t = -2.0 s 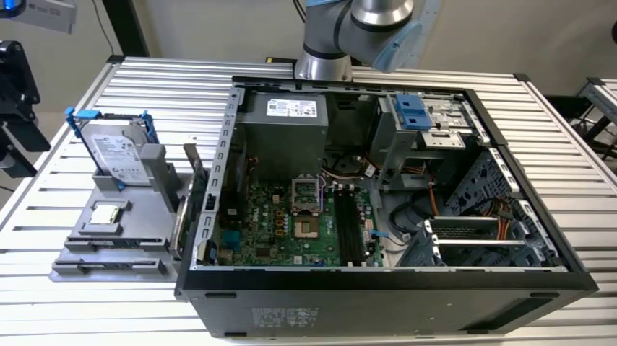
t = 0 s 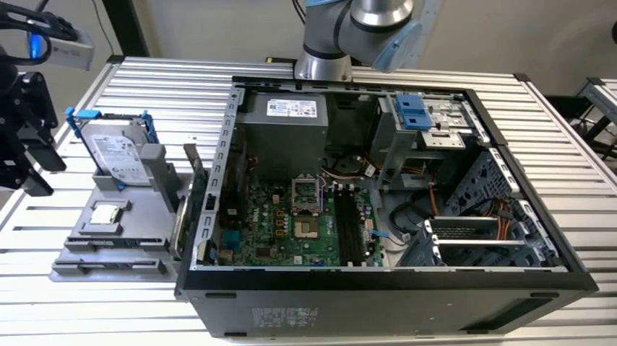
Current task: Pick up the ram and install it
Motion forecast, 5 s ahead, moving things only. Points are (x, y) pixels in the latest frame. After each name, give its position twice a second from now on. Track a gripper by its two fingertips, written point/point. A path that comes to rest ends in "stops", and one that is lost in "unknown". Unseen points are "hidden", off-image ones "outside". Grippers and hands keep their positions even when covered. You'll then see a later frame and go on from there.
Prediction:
gripper: (57, 145)/(23, 207) (62, 150)/(29, 212) (65, 156)/(34, 217) (69, 161)/(38, 222) (72, 167)/(42, 228) (75, 172)/(47, 233) (78, 176)/(51, 236) (81, 181)/(55, 240) (84, 186)/(58, 246) (85, 193)/(59, 253) (88, 198)/(61, 258)

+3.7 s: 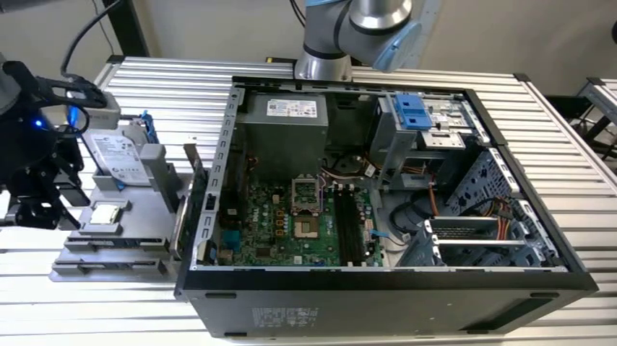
gripper: (82, 183)/(56, 242) (84, 189)/(59, 249) (86, 195)/(59, 255) (89, 200)/(62, 260) (90, 205)/(62, 265) (91, 212)/(63, 273) (93, 217)/(66, 278) (97, 221)/(70, 281) (99, 225)/(74, 285) (102, 228)/(77, 288) (104, 231)/(80, 290)

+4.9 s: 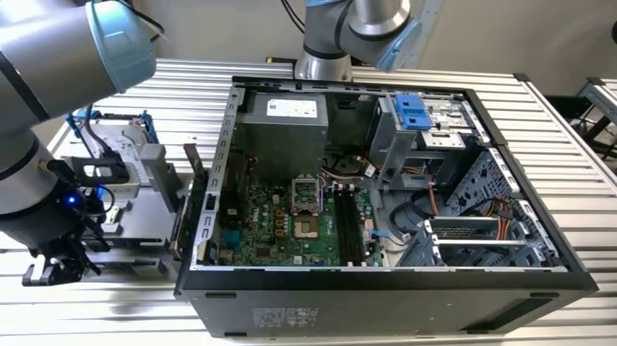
gripper: (104, 231)/(80, 290) (105, 233)/(81, 292) (105, 234)/(81, 292) (106, 234)/(82, 293) (106, 235)/(82, 293) (99, 266)/(99, 266) stops

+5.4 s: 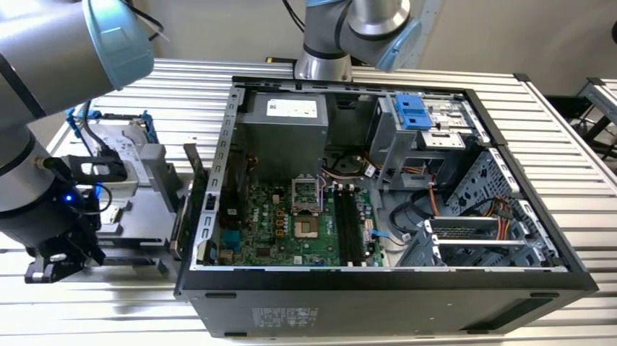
RAM stick: (103, 260) (100, 256) (97, 252) (94, 249) (92, 246) (90, 244) (90, 243) (89, 242) (87, 241) (84, 239) (82, 234)
gripper: (94, 261)/(94, 261) (91, 257)/(91, 257) (88, 253)/(88, 253) (84, 250)/(84, 250) (82, 248)/(82, 248) (80, 245)/(80, 245) (79, 244)/(79, 244) (78, 244)/(78, 244) (76, 242)/(76, 242) (73, 238)/(73, 238) (70, 235)/(70, 235)

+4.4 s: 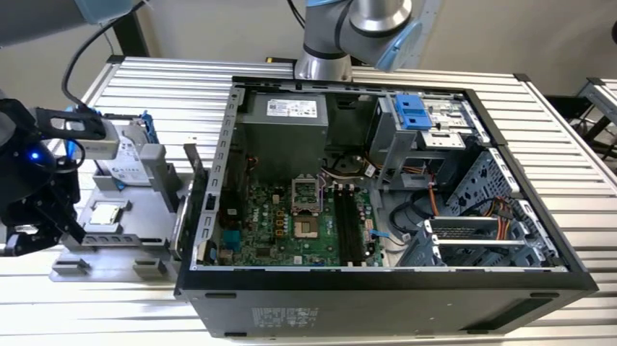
RAM stick: (85, 239) (83, 235) (80, 231) (78, 227) (76, 223) (74, 217) (70, 212) (66, 207) (62, 202) (58, 196) (54, 191)
gripper: (74, 239)/(74, 239) (71, 236)/(71, 236) (68, 233)/(68, 233) (66, 228)/(66, 228) (63, 223)/(63, 223) (60, 217)/(60, 217) (56, 211)/(56, 211) (52, 206)/(52, 206) (48, 201)/(48, 201) (43, 196)/(43, 196) (37, 190)/(37, 190)

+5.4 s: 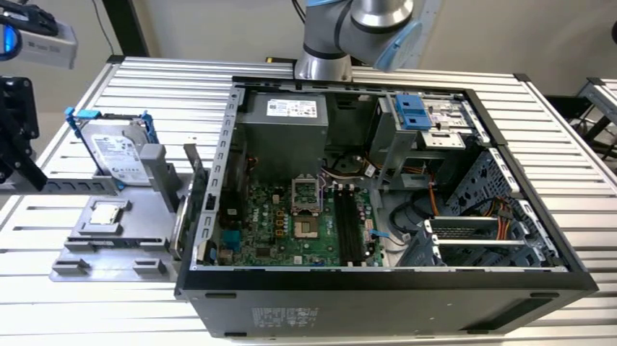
RAM stick: (51, 186) (48, 183) (44, 179) (41, 175) (38, 171) (51, 172) (65, 172) (78, 172) (84, 172) (90, 172) (98, 172)
gripper: (32, 185)/(32, 185) (26, 178)/(26, 178) (19, 171)/(19, 171) (18, 170)/(18, 170) (20, 169)/(20, 169) (35, 170)/(35, 170) (50, 170)/(50, 170) (62, 170)/(62, 170) (65, 170)/(65, 170) (69, 170)/(69, 170) (83, 170)/(83, 170)

